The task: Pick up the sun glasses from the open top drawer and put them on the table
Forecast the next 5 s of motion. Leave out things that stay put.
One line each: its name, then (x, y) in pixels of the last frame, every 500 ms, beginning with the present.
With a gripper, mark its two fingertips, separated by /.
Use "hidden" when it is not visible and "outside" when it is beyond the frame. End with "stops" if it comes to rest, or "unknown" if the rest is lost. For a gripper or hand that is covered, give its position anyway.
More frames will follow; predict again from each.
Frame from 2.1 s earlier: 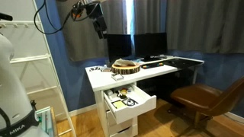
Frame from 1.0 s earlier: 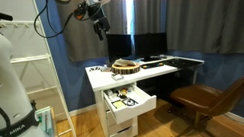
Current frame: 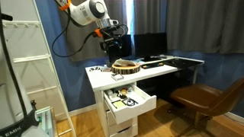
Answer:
gripper: (121, 52)/(109, 55) (124, 58)/(113, 62) (124, 58)/(113, 61) (124, 65)/(113, 68) (125, 73)/(116, 77) (126, 79)/(118, 83) (127, 81)/(119, 85) (125, 83)/(117, 87) (126, 88)/(118, 91) (125, 91)/(120, 93) (124, 92)/(119, 94)

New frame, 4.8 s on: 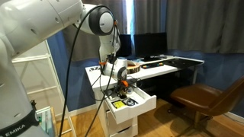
black sunglasses: (119, 94) (119, 94) (120, 94) (120, 94) (120, 94) (120, 95) (121, 93) (122, 88) (121, 79) (116, 72) (115, 72)
gripper: (124, 92)/(119, 94) (123, 93)/(121, 94) (123, 94)/(121, 94) (122, 94)/(121, 94) (122, 94)/(121, 95) (122, 97)/(120, 97) (122, 95)/(120, 96) (124, 88)/(123, 89) (123, 79)/(122, 80) (117, 69)/(116, 70) (117, 68)/(116, 70)

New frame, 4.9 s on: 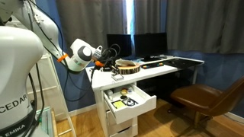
black sunglasses: (115, 72) (115, 72) (115, 71) (114, 71) (110, 71) (106, 70) (104, 71) (102, 71) (102, 72) (103, 73) (103, 74)
gripper: (117, 68)/(116, 70) (117, 68)/(116, 70) (117, 69)/(116, 70) (117, 65)/(116, 67) (114, 64)/(113, 65) (106, 67)/(105, 68) (105, 68)/(104, 69) (101, 70)/(100, 70) (103, 71)/(102, 71) (105, 73)/(104, 74) (106, 70)/(102, 72)

